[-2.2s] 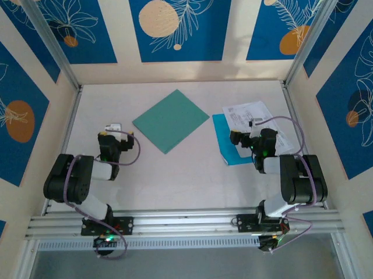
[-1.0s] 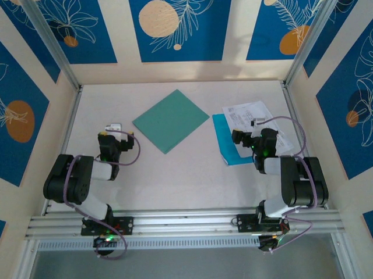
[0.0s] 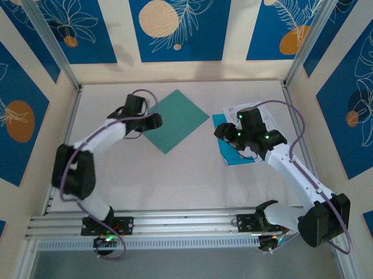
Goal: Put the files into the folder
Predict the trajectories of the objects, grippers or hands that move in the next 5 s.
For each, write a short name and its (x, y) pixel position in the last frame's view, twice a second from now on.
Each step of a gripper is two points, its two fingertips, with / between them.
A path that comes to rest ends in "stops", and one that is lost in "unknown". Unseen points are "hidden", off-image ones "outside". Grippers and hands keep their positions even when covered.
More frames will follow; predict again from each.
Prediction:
green folder: (171, 121) (172, 129) (172, 136) (174, 144) (178, 151) stops
robot's left gripper: (150, 125)/(160, 122) (160, 129)/(167, 128) (159, 141)/(163, 139) (169, 158)/(171, 155) (175, 164)/(180, 159) (157, 176)/(166, 170) (157, 179)/(165, 173) (159, 180)/(168, 174) (160, 180)/(169, 174) (158, 182)/(167, 176) (160, 180)/(167, 173)
robot's right gripper: (217, 133)/(226, 139) (212, 141)/(222, 146) (211, 144)/(221, 150) (209, 150)/(219, 156) (205, 156)/(215, 162) (191, 159)/(201, 163) stops

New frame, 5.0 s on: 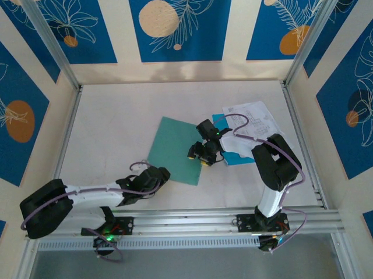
robot's left gripper: (160, 180)/(167, 173) (161, 178)/(166, 172) (162, 176)/(165, 170) (166, 173)/(169, 168) (174, 170)/(175, 168) (177, 166)/(177, 166) (178, 167)/(178, 167) (176, 163)/(188, 158) (184, 157)/(199, 167) (186, 158)/(186, 158) (179, 156)/(179, 156)
robot's right gripper: (191, 158)/(201, 162) (191, 158)/(201, 162) (191, 157)/(202, 162) (191, 157)/(201, 162) (191, 156)/(201, 161) (191, 155)/(201, 161) (197, 153)/(197, 153) (193, 148)/(194, 148) (192, 143)/(192, 144) (192, 144)/(192, 145) (208, 133)/(217, 141)

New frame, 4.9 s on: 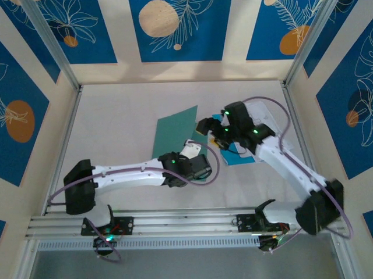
green folder: (177, 146) (174, 145) (167, 144) (158, 147) (153, 149) (154, 150) (154, 151) (154, 151) (154, 151) (160, 150) (161, 150)
blue booklet: (240, 138) (240, 138) (240, 138) (240, 138) (240, 138) (240, 138) (237, 139) (234, 140) (231, 142) (236, 145) (237, 146)
robot's left gripper: (181, 156)/(181, 156) (174, 155)/(174, 155) (156, 150)/(156, 150) (109, 162)/(119, 158) (92, 162)/(104, 156) (147, 160)/(155, 159) (180, 150)/(187, 151) (185, 151)/(190, 152) (186, 151)/(191, 152) (192, 150)/(196, 151) (189, 149)/(196, 151)
robot's right gripper: (198, 130)/(210, 140) (198, 160)/(198, 160) (191, 161)/(191, 162) (191, 161)/(191, 162) (191, 161)/(191, 161) (213, 142)/(217, 145) (230, 153)/(233, 155) (225, 154)/(228, 156) (221, 159)/(223, 160) (222, 161)/(224, 162) (247, 144)/(249, 146)

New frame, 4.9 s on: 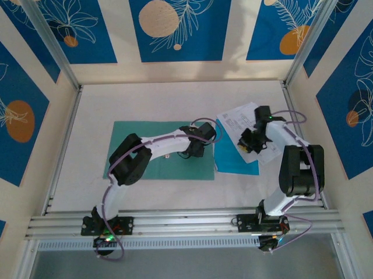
green folder: (161, 150) (162, 150) (165, 149) (168, 148) (169, 150) (169, 151) (169, 151) (169, 151) (169, 151) (169, 151) (177, 147)
blue booklet: (237, 146) (237, 146) (237, 146) (237, 146) (237, 146) (237, 146) (233, 147) (223, 151) (213, 153) (208, 153) (214, 147)
white printed sheet: (256, 133) (256, 133) (254, 135) (250, 135) (248, 136) (246, 136) (242, 138) (234, 142) (223, 143) (219, 143) (223, 137)
white printed sheet: (249, 132) (249, 132) (247, 133) (243, 134) (240, 135) (239, 135) (235, 137) (227, 141) (216, 142) (212, 142) (216, 136)
robot's left gripper: (189, 150)/(196, 151) (191, 151)/(196, 152) (195, 148)/(201, 149) (199, 151)/(208, 152) (205, 158)/(215, 158) (211, 162)/(218, 161) (214, 164)/(214, 164) (202, 165)/(202, 165) (186, 168)/(186, 168) (172, 165)/(177, 163) (175, 167)/(177, 166)
robot's right gripper: (240, 147)/(242, 149) (251, 149)/(252, 150) (250, 151)/(251, 151) (245, 152)/(246, 153) (242, 153)/(243, 154) (242, 153)/(243, 154) (242, 153)/(244, 156) (240, 145)/(246, 151) (226, 153)/(232, 158) (212, 168)/(219, 171) (227, 156)/(233, 161)

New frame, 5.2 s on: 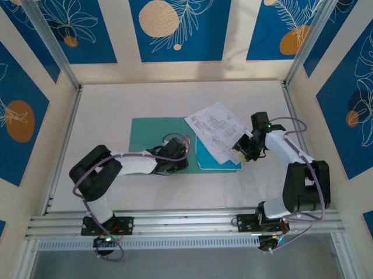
white printed sheet: (226, 133) (227, 135) (228, 138) (228, 140) (227, 141) (227, 141) (226, 142) (220, 143) (196, 144) (176, 149) (174, 149)
white printed sheet: (219, 133) (220, 135) (222, 137) stops
robot's left gripper: (184, 165)/(186, 164) (195, 160)/(200, 159) (218, 156)/(224, 154) (219, 158)/(224, 156) (215, 159)/(220, 156) (216, 158)/(220, 156) (217, 157)/(217, 157) (212, 155)/(212, 155) (176, 154)/(176, 154) (159, 157)/(159, 157) (154, 158)/(154, 158)
robot's right gripper: (235, 151)/(240, 156) (241, 143)/(244, 147) (239, 153)/(243, 156) (237, 155)/(241, 159) (237, 156)/(241, 160) (234, 158)/(238, 162) (235, 158)/(238, 162) (237, 141)/(245, 150) (224, 146)/(233, 153) (201, 139)/(210, 144) (187, 137)/(196, 141)

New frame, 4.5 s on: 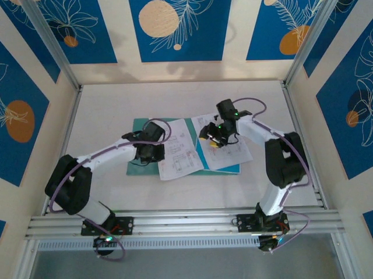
white printed sheet: (176, 149) (174, 149) (172, 149) (173, 150) (173, 150) (173, 150) (173, 150) (179, 146) (182, 137) (184, 127) (179, 129)
robot's left gripper: (159, 157)/(159, 157) (153, 158)/(153, 158) (153, 158)/(153, 158) (155, 158)/(155, 158) (155, 157)/(155, 157) (155, 157)/(155, 157) (155, 157)/(155, 157) (146, 158)/(154, 158) (124, 171)/(127, 170) (127, 172)/(127, 172) (128, 172)/(128, 172)
robot's right gripper: (201, 139)/(210, 144) (187, 137)/(195, 141) (184, 139)/(192, 142) (184, 142)/(193, 145) (183, 141)/(190, 145) (180, 152)/(187, 156) (184, 157)/(185, 157) (191, 154)/(191, 154) (197, 141)/(198, 141) (191, 138)/(191, 137) (185, 138)/(185, 138)

